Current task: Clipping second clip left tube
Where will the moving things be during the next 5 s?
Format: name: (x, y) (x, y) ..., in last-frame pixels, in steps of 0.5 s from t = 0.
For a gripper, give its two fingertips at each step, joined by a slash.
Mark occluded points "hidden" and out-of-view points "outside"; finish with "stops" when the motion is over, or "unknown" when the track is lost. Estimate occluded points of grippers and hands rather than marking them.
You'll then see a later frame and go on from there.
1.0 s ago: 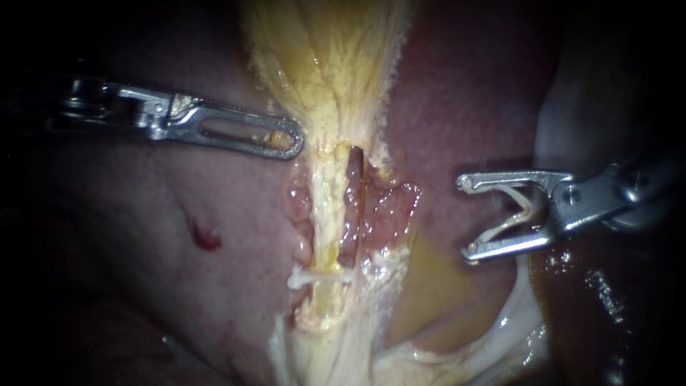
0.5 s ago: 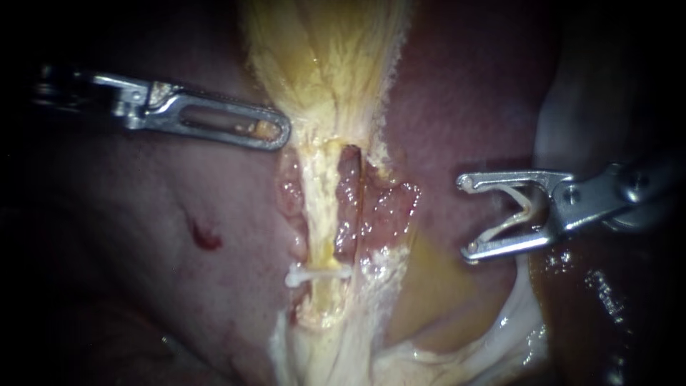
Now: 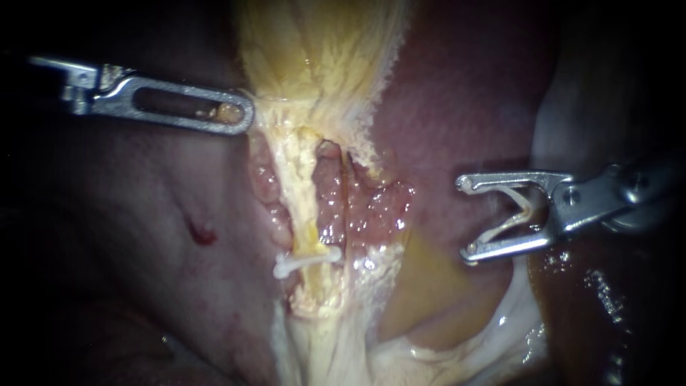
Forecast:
open white surgical clip: (501, 213) (471, 229) (401, 249) (371, 249) (365, 244) (356, 247) (341, 253) (323, 263) (310, 272) (306, 281) (302, 297)
closed white surgical clip: (307, 263) (305, 263) (305, 263) (306, 264) (307, 264) (308, 265) (309, 266) (305, 270) (301, 273) (298, 279) (294, 291)
pale yellow duct: (304, 219) (303, 219) (303, 219) (304, 220) (305, 220) (306, 221) (307, 222) (303, 225) (299, 228) (297, 232) (295, 239)
left gripper: (253, 115)/(254, 110) (248, 117)/(249, 113) (249, 120)/(250, 115) (251, 121)/(253, 117) (254, 122)/(255, 118) (255, 123)/(256, 119) (259, 123)/(260, 119) stops
right gripper: (458, 182)/(462, 256) (427, 199)/(432, 273) (360, 221)/(365, 290) (332, 224)/(334, 288) (328, 221)/(332, 281) (320, 224)/(321, 284) (305, 229)/(308, 289) (288, 237)/(292, 301) (272, 247)/(280, 310) (265, 256)/(276, 320) (258, 272)/(273, 338)

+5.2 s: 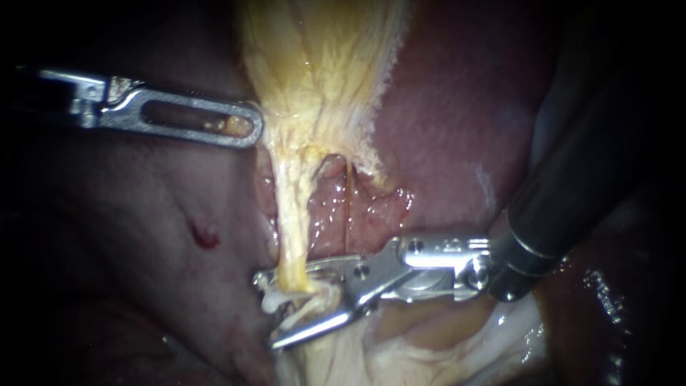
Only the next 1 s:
right gripper: (255, 279)/(271, 345) (251, 285)/(267, 354) (253, 296)/(267, 345)

